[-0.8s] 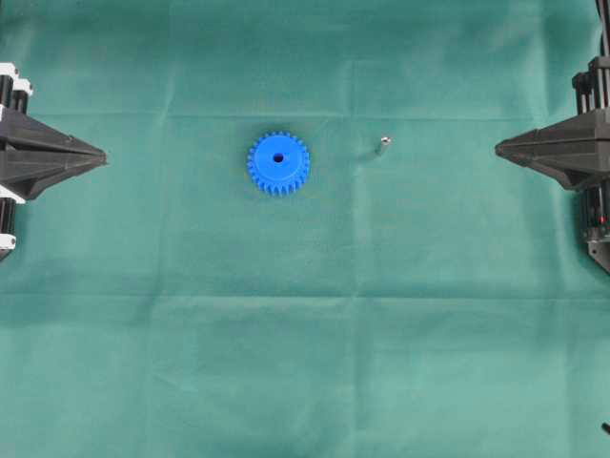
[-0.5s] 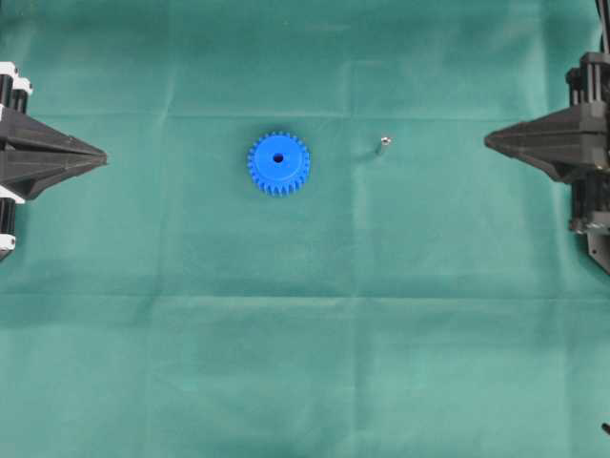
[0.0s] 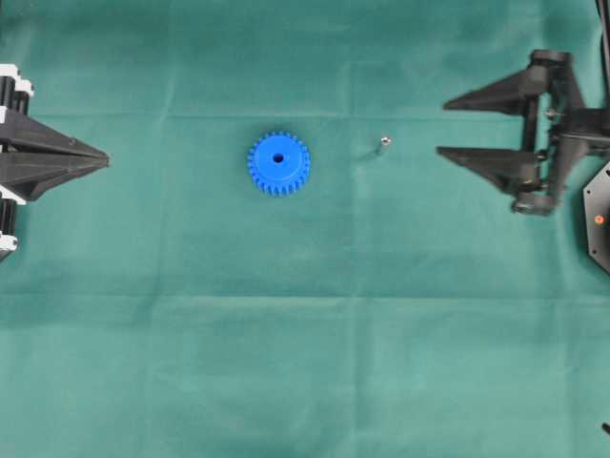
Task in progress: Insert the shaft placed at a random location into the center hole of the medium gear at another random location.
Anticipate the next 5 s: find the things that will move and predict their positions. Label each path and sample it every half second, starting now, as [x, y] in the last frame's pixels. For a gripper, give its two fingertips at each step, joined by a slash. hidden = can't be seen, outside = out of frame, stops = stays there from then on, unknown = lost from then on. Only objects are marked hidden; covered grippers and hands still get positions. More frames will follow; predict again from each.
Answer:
small metal shaft: [383, 146] [383, 146] [383, 146] [383, 144] [383, 143] [386, 133] [389, 122] [386, 121] [350, 128] [314, 135] [278, 141]
right gripper: [443, 106]/[437, 150] [402, 101]/[391, 148] [391, 112]/[379, 155] [383, 125]/[377, 148] [381, 131]/[378, 142] [384, 120]/[381, 131] [387, 109]/[384, 121] [385, 107]/[382, 119] [347, 114]/[345, 127] [310, 121]/[307, 135] [273, 129]/[270, 142]

